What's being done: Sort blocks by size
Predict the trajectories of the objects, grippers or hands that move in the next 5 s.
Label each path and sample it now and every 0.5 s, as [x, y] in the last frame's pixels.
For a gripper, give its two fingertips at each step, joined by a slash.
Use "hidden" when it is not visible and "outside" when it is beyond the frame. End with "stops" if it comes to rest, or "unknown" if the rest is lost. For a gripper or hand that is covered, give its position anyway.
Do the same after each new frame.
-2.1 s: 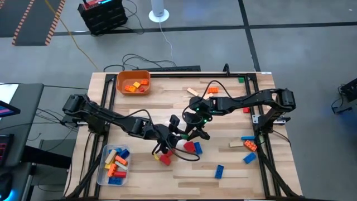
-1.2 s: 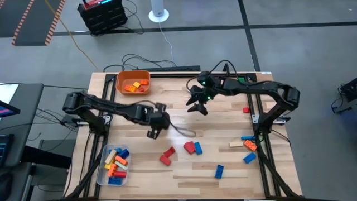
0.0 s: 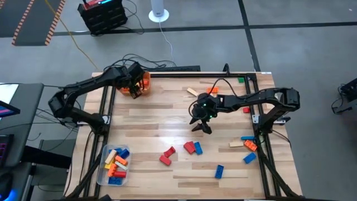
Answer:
robot's left gripper: [131, 79]/[135, 86] [128, 119]/[130, 126] [122, 146]/[125, 152] [117, 152]/[122, 157] [119, 151]/[124, 156] [119, 150]/[122, 152] [120, 151]/[120, 151] [125, 151]/[127, 155] stops
robot's right gripper: [192, 131]/[190, 124] [190, 137]/[189, 130] [187, 124]/[187, 119] [189, 109]/[189, 103] stops

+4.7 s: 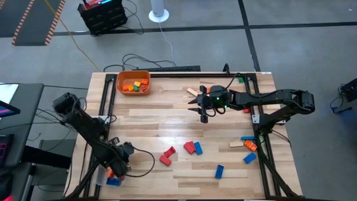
small dark blue block: hidden [127, 141] [121, 108] [119, 85] hidden hidden hidden [127, 89] hidden hidden hidden
robot's left gripper: [124, 154]/[126, 158] [128, 146]/[129, 150] [124, 103]/[128, 106] [116, 84]/[121, 86] [120, 77]/[124, 80] [126, 78]/[128, 82] [128, 84]/[130, 88] [128, 78]/[133, 84] [148, 82]/[152, 88] [152, 86]/[155, 93] [152, 86]/[155, 93]
robot's right gripper: [188, 109]/[188, 103] [188, 109]/[188, 103] [187, 116]/[187, 110] [189, 124]/[188, 118] [190, 126]/[189, 120] [190, 127]/[190, 121] [191, 127]/[190, 122] [193, 116]/[193, 111] [194, 97]/[196, 90] [192, 95]/[195, 88] [193, 97]/[196, 91]

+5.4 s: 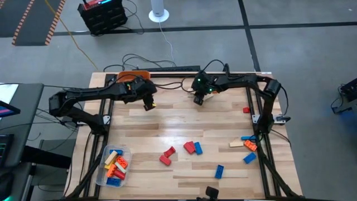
plain wooden block: [192, 92] [184, 105] [177, 112] [162, 129] [144, 149] hidden [111, 159] stops
robot's left gripper: [150, 87]/[153, 95] [167, 103]/[166, 111] [174, 110]/[172, 117] [176, 115]/[175, 118] [157, 143]/[156, 145] [117, 156]/[118, 158] [120, 156]/[122, 160] [142, 120]/[143, 125] [140, 116]/[142, 121] stops
robot's right gripper: [194, 95]/[195, 91] [186, 111]/[185, 107] [180, 116]/[179, 112] [178, 120]/[177, 116] [186, 125]/[184, 118] [190, 123]/[189, 117] [203, 101]/[205, 94] [213, 93]/[214, 87] [214, 91]/[214, 85] [215, 93]/[215, 88] [216, 96]/[216, 92]

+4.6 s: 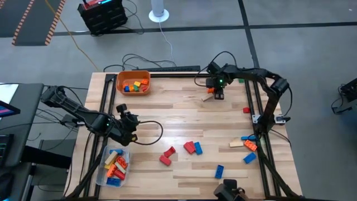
long orange studded brick: [213, 90] [210, 92] [188, 115] [182, 123] [180, 124] [179, 124] hidden hidden hidden [117, 156] [117, 156]
robot's left gripper: [139, 116]/[141, 121] [144, 117]/[145, 122] [160, 115]/[160, 120] [176, 119]/[174, 125] [181, 120]/[180, 124] [171, 130]/[170, 133] [126, 151]/[127, 155] [115, 155]/[119, 160] [126, 154]/[129, 159] [147, 119]/[151, 126] [150, 103]/[155, 110]
robot's right gripper: [215, 92]/[215, 88] [215, 96]/[215, 92] [191, 120]/[189, 115] [186, 127]/[183, 122] [184, 126]/[182, 121] [188, 124]/[185, 116] [190, 114]/[189, 106] [193, 119]/[192, 110] [193, 145]/[190, 136] [183, 158]/[179, 148] [176, 155]/[172, 146]

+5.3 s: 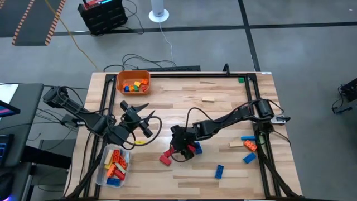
red arch block: [169, 152] [169, 152] [169, 152] [171, 137] [177, 135] [178, 135] [178, 137] [173, 139] [162, 143] [128, 161] [117, 179]
robot's left gripper: [150, 104]/[155, 110] [150, 104]/[155, 110] [150, 105]/[155, 111] [162, 123]/[163, 130] [168, 124]/[169, 130] [172, 126]/[171, 133] [178, 132]/[176, 137] [182, 134]/[181, 136] [166, 141]/[165, 144] [125, 160]/[126, 164] [115, 169]/[119, 174]
robot's right gripper: [174, 153]/[170, 144] [174, 155]/[170, 147] [173, 152]/[171, 147] [175, 140]/[173, 135] [180, 136]/[178, 131] [182, 139]/[180, 134] [180, 138]/[178, 133] [180, 139]/[177, 133] [193, 131]/[190, 123] [195, 134]/[193, 127] [199, 142]/[197, 134]

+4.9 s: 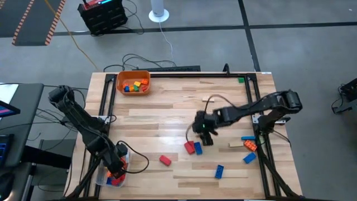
red rectangular block: [165, 160] [165, 160] hidden hidden hidden hidden hidden [108, 169] [111, 177] stops
robot's left gripper: [114, 167]/[118, 172] [145, 155]/[146, 162] [170, 159]/[168, 167] [168, 155]/[163, 164] [164, 154]/[160, 162] [164, 158]/[162, 162] [124, 157]/[125, 162] [100, 157]/[105, 164] [126, 148]/[132, 157] [168, 142]/[169, 153] [185, 144]/[185, 156]
robot's right gripper: [196, 136]/[195, 128] [200, 149]/[198, 140] [212, 146]/[210, 138] [216, 159]/[213, 150] [215, 160]/[213, 152] [215, 160]/[213, 152] [219, 156]/[217, 148] [221, 152]/[219, 144] [219, 157]/[216, 147] [211, 153]/[209, 144] [212, 154]/[210, 145]

